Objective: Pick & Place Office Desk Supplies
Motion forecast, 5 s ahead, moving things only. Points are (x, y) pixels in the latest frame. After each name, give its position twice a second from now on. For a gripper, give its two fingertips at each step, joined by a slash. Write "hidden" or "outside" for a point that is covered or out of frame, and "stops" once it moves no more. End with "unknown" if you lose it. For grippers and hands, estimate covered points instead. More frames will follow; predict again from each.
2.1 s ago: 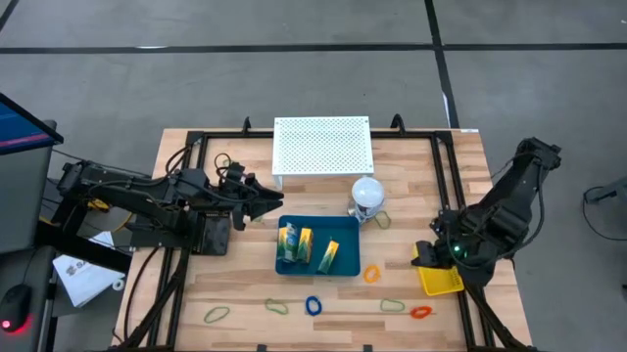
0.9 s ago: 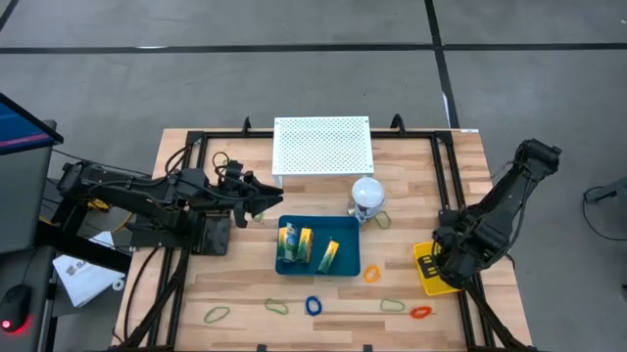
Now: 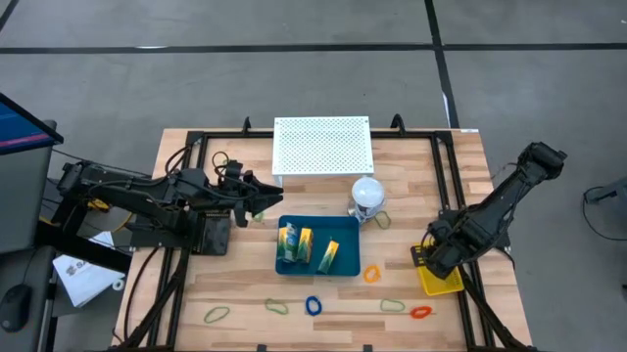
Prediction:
robot's left gripper: (284, 190)/(284, 196) (284, 190)/(284, 196) (284, 190)/(284, 196) (284, 190)/(284, 196) (284, 195)/(283, 202) (283, 208)/(280, 215) stops
robot's right gripper: (430, 261)/(435, 260) (426, 262)/(437, 261) (417, 262)/(427, 261) (393, 279)/(401, 279) (376, 305)/(383, 300) (384, 316)/(386, 304) (387, 318)/(388, 305) (386, 309)/(387, 298) (383, 304)/(384, 295) stops

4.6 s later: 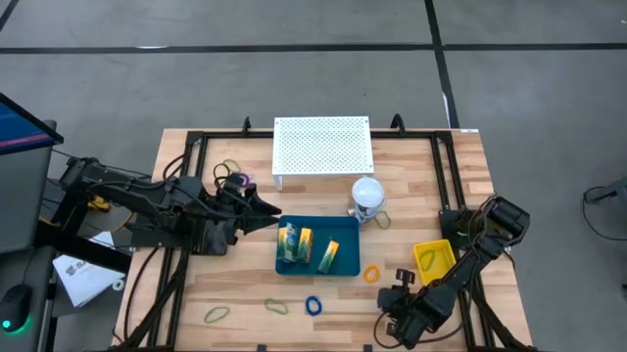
robot's left gripper: (282, 212)/(279, 220) (282, 212)/(279, 220) (282, 212)/(279, 220) (282, 212)/(279, 220) (282, 212)/(279, 219) (282, 202)/(281, 209) (282, 191)/(282, 198) (282, 186)/(282, 192) (282, 185)/(282, 191) (282, 185)/(282, 191) (281, 180)/(282, 186)
robot's right gripper: (387, 303)/(388, 297) (385, 300)/(385, 300) (383, 306)/(383, 305) (406, 282)/(406, 282) (423, 266)/(423, 266) (440, 254)/(440, 254) (439, 258)/(440, 258) (437, 258)/(441, 255) (418, 243)/(423, 241) (399, 224)/(402, 222) (393, 213)/(396, 212)

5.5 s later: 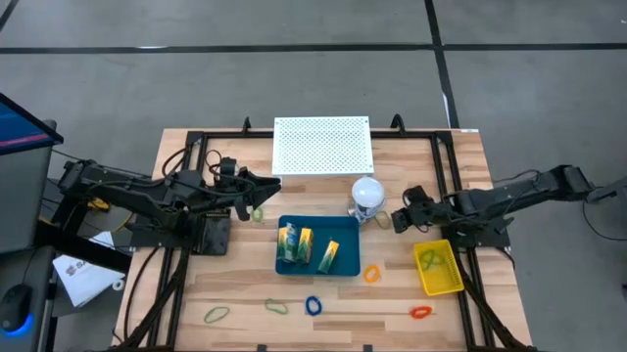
green rubber band: (382, 219) (382, 219) (382, 219) (383, 219) hidden hidden hidden hidden hidden hidden (430, 270)
robot's right gripper: (391, 213)/(394, 212) (388, 218)/(391, 217) (389, 221)/(392, 219) (394, 221)/(394, 221) (399, 230)/(399, 230) (412, 249)/(412, 249) (442, 262)/(442, 262) (445, 264)/(445, 264) (439, 265)/(442, 263) (440, 265)/(446, 261) (444, 267)/(449, 262)

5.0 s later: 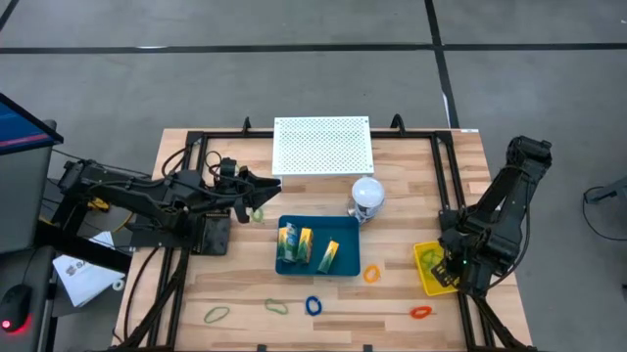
robot's left gripper: (281, 181)/(282, 187) (283, 187)/(283, 194) (280, 213)/(282, 219) (267, 205)/(273, 208) (249, 115)/(254, 114) (221, 129)/(230, 129) (225, 155)/(235, 152) (223, 172)/(231, 167) (225, 177)/(231, 170) stops
robot's right gripper: (444, 267)/(449, 262) (432, 270)/(437, 266) (426, 269)/(431, 266) (425, 268)/(430, 264) (421, 262)/(426, 258) (421, 262)/(426, 259) (421, 261)/(426, 258) (419, 257)/(425, 255) stops

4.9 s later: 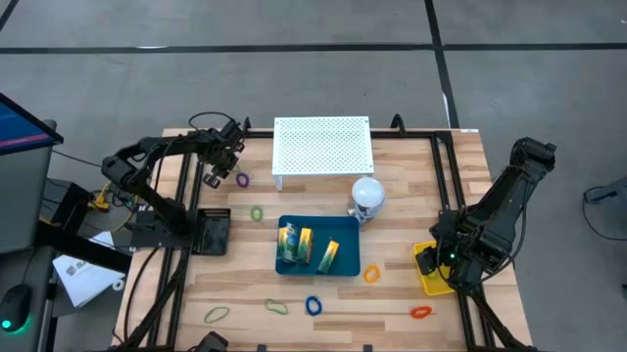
green rubber band: (231, 165) (232, 165) (238, 162) (249, 171) (273, 188) (304, 208) (338, 221) (350, 215) stops
robot's left gripper: (228, 174)/(231, 170) (229, 171)/(229, 171) (236, 165)/(236, 165) (244, 175)/(244, 175) (273, 189)/(273, 189) (302, 211)/(302, 211) (336, 222)/(336, 222) (348, 212)/(348, 212) stops
robot's right gripper: (418, 255)/(424, 252) (418, 255)/(424, 252) (417, 253)/(423, 250) (415, 251)/(420, 248) (402, 244)/(407, 242) (387, 235)/(390, 232) (378, 225)/(379, 222) (373, 219)/(374, 215) (354, 218)/(355, 214) stops

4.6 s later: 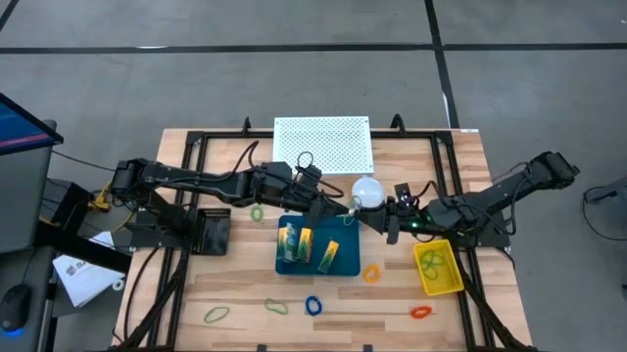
green rubber band: (352, 211) (353, 213) (355, 214) (357, 215) (376, 223) (406, 235) (423, 246) (440, 256) (435, 258) (430, 259) (430, 259)
robot's left gripper: (348, 211)/(348, 211) (348, 211)/(348, 211) (348, 207)/(350, 213) (346, 191)/(349, 201) (327, 196)/(330, 210) (294, 184)/(298, 196) (280, 191)/(283, 200) stops
robot's right gripper: (354, 214)/(354, 212) (354, 214)/(354, 214) (354, 214)/(354, 214) (354, 214)/(354, 214) (375, 227)/(375, 227) (407, 239)/(407, 239) (435, 260)/(435, 260) (437, 263)/(437, 263) (434, 263)/(436, 261) stops

